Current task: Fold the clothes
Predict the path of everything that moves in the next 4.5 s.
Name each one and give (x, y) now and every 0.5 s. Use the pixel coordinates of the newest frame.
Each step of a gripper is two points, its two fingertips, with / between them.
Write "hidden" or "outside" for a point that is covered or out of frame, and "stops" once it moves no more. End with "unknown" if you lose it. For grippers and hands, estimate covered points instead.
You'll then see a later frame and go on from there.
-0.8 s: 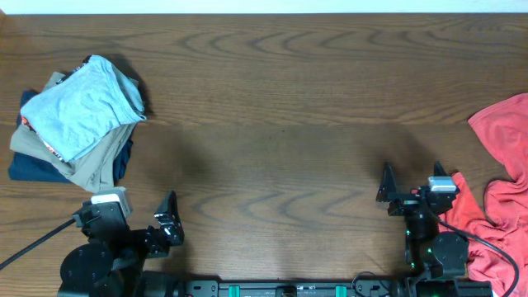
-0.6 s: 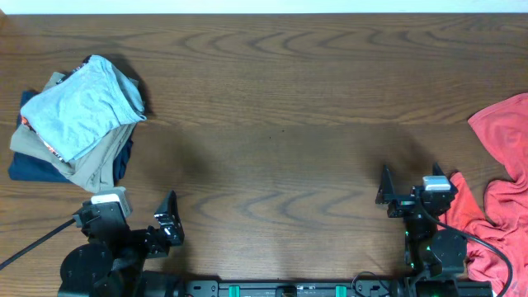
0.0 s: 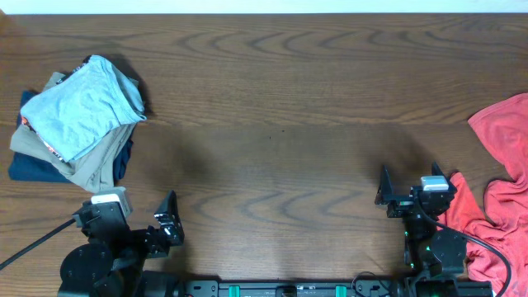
robot's left gripper: (126, 197)/(175, 191) (126, 197)/(175, 191) (126, 198)/(175, 191) (133, 192)/(180, 186) (146, 178)/(188, 175) (154, 165)/(195, 165) stops

